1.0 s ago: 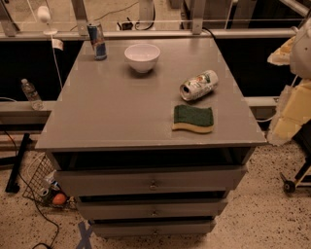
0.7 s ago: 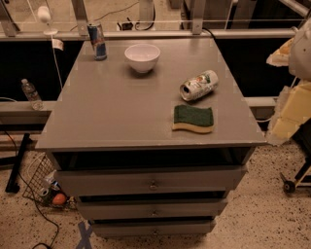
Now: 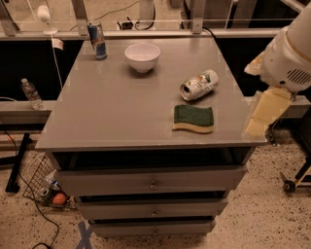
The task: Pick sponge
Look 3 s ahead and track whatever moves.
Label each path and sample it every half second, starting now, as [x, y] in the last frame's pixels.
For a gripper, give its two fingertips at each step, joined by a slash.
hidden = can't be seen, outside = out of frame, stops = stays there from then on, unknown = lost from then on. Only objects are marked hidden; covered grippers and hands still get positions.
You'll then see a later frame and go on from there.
green and yellow sponge: [193, 119] [193, 119] [193, 119] [193, 118] [191, 115] [190, 111] [190, 101]
robot gripper: [249, 138]/[245, 71] [228, 137]/[230, 78] [214, 136]/[219, 83] [208, 134]/[214, 92] [205, 128]/[209, 103] [205, 123]/[209, 100] [206, 111]/[210, 89]

